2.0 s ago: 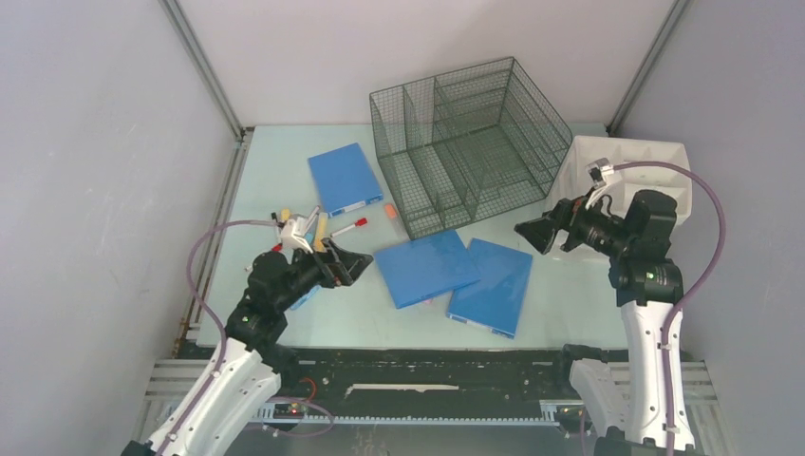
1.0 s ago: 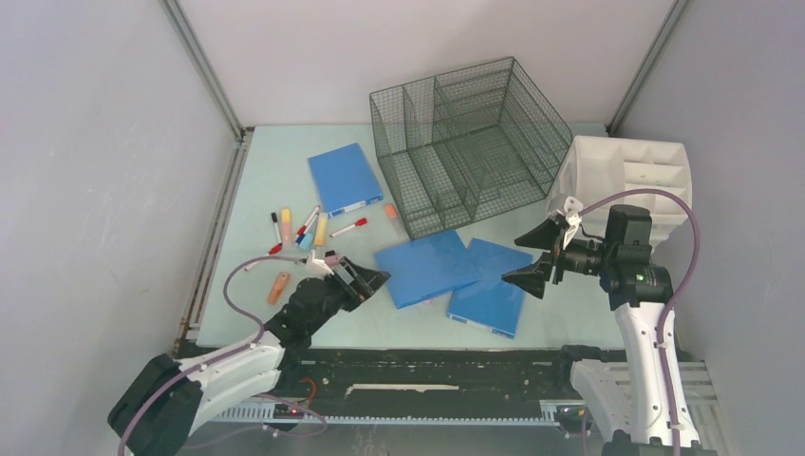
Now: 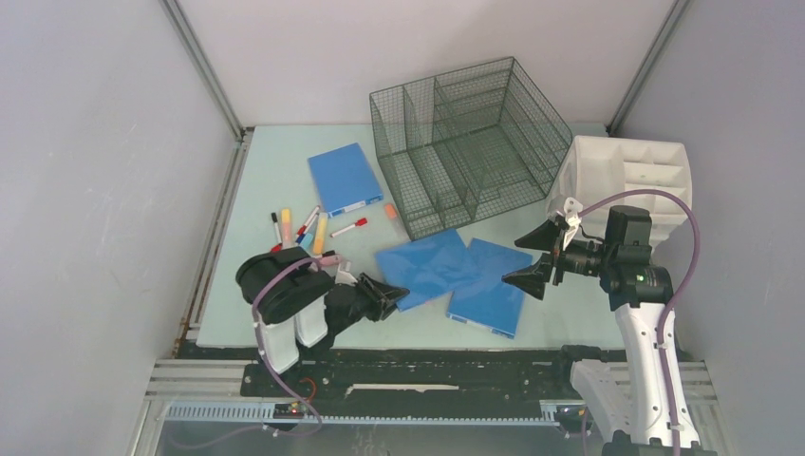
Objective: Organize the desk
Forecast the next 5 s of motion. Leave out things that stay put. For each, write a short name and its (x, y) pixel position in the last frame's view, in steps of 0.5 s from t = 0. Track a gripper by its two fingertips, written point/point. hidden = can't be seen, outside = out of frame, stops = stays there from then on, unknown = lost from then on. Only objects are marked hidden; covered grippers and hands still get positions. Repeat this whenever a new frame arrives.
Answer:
blue plastic folder: (426, 268) (428, 263) (428, 252) (425, 242) (442, 246) (451, 242) (456, 245) (460, 248) (463, 243) (462, 244) (459, 249)
robot's left gripper: (406, 296)/(408, 289) (407, 285)/(408, 283) (408, 280)/(409, 279) (397, 271)/(401, 272) (406, 271)/(409, 274) (412, 269)/(413, 272) (418, 272)/(419, 275) (413, 265)/(417, 277) (390, 251)/(403, 268) (381, 243)/(397, 265) (393, 234)/(407, 260)
robot's right gripper: (503, 276)/(514, 243) (503, 276)/(514, 243) (503, 276)/(514, 243) (501, 277)/(510, 244) (497, 258)/(510, 234) (495, 261)/(501, 237) (497, 260)/(496, 254) (498, 262)/(498, 262) stops

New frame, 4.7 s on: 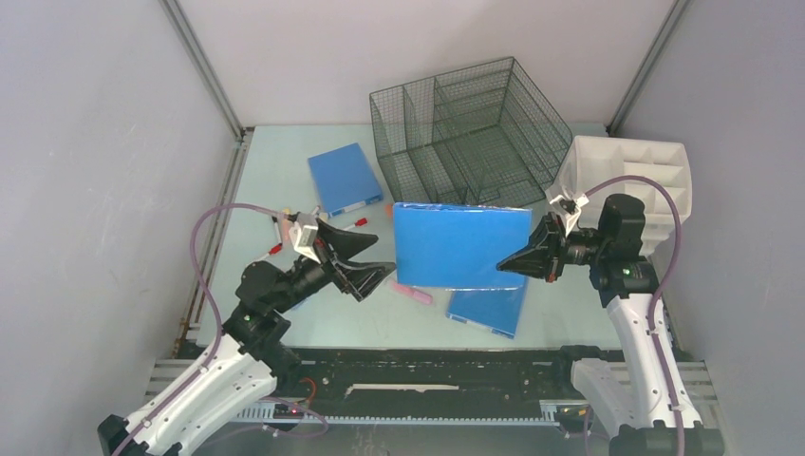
blue plastic folder: (460, 246) (458, 251) (457, 254) (451, 252) (405, 217) (376, 189) (400, 169) (421, 131) (431, 118) (434, 126) (437, 133)
robot's left gripper: (379, 236)/(396, 261) (403, 231)/(414, 256) (422, 233)/(423, 250) (419, 244)/(419, 246) (369, 226)/(370, 228) (359, 200)/(361, 200) (388, 180)/(391, 180) (417, 140)/(420, 139) (436, 128)/(438, 128) (443, 143)/(446, 143) (445, 149)/(448, 148)
robot's right gripper: (497, 264)/(497, 264) (496, 267)/(496, 267) (493, 271)/(493, 271) (493, 276)/(491, 266) (492, 276)/(498, 247) (494, 268)/(506, 241) stops

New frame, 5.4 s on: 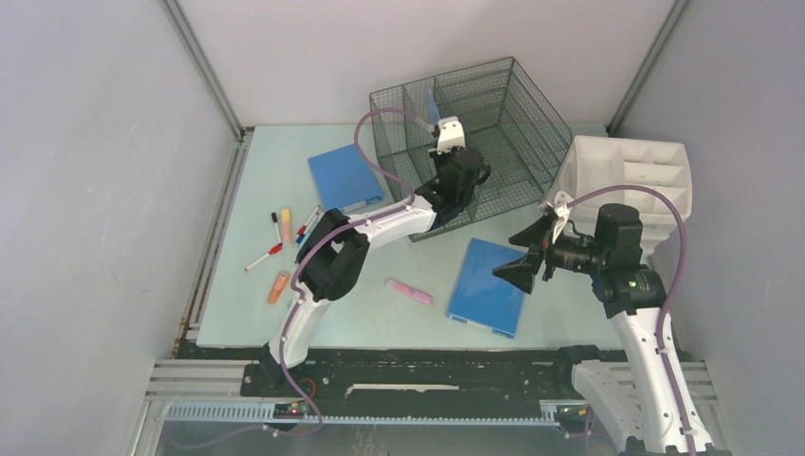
robot's left gripper: (445, 148)/(447, 147) (444, 147)/(447, 146) (442, 148)/(445, 148) (441, 155)/(444, 154) (440, 147)/(443, 146) (442, 149)/(445, 148) (434, 151)/(454, 148) (433, 151)/(461, 147) (433, 134)/(450, 129) (444, 131)/(452, 129) (444, 133)/(444, 133)

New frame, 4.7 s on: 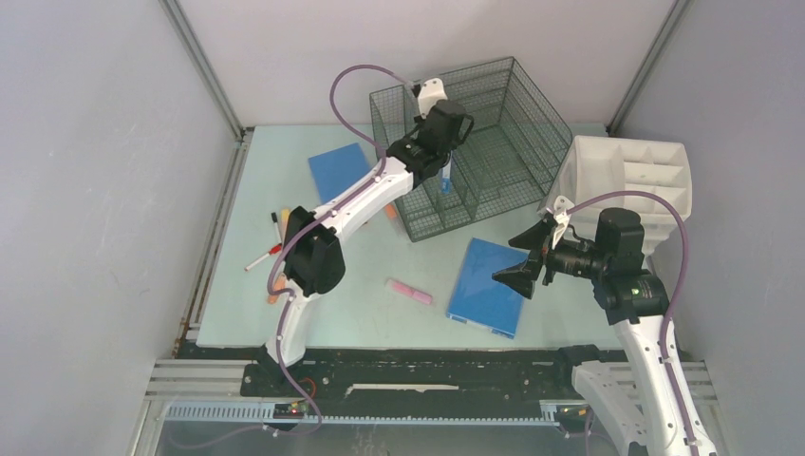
robot's left gripper: (447, 130)/(447, 130) (449, 135)/(449, 135) (445, 134)/(445, 134) (442, 129)/(442, 129) (442, 133)/(445, 133) (423, 130)/(460, 128) (419, 135)/(445, 129) (428, 144)/(438, 141) (428, 144)/(429, 144) (436, 130)/(436, 129) (439, 141)/(440, 141)

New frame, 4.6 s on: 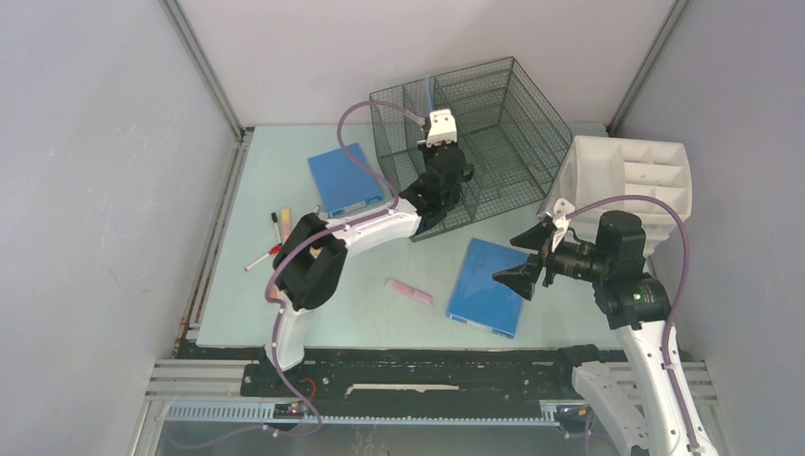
robot's left gripper: (437, 135)/(438, 135) (440, 143)/(441, 143) (424, 155)/(459, 152) (426, 139)/(461, 147) (375, 179)/(403, 180) (329, 194)/(355, 184) (318, 200)/(339, 183) (320, 204)/(339, 188) (332, 197)/(339, 190) (336, 187)/(340, 180) (341, 180)/(341, 180)

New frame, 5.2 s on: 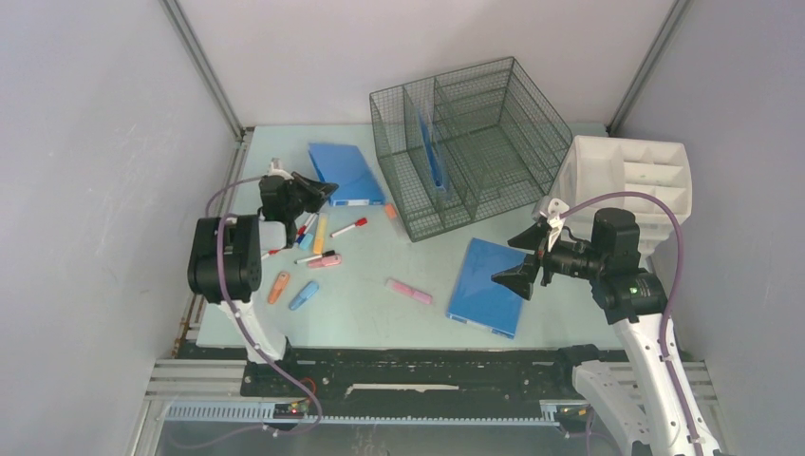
blue plastic folder: (346, 175) (323, 170) (333, 183) (368, 206) (381, 203) (392, 203) (396, 215) (405, 210) (419, 171) (424, 121) (419, 115)
robot's left gripper: (336, 185)/(336, 185) (319, 189)/(319, 189) (320, 211)/(320, 211) (354, 225)/(354, 225) (372, 214)/(372, 214) (376, 216)/(376, 216) (368, 227)/(370, 218) (336, 232)/(348, 229) (338, 245)/(357, 252) (340, 253)/(360, 259) (341, 255)/(360, 259)
robot's right gripper: (492, 276)/(507, 243) (492, 283)/(503, 247) (495, 320)/(490, 274) (466, 283)/(458, 237) (418, 267)/(412, 227) (406, 240)/(405, 222) (412, 235)/(412, 235) (444, 230)/(445, 228) (455, 186)/(456, 185) (450, 137)/(452, 136) (439, 130)/(441, 129)

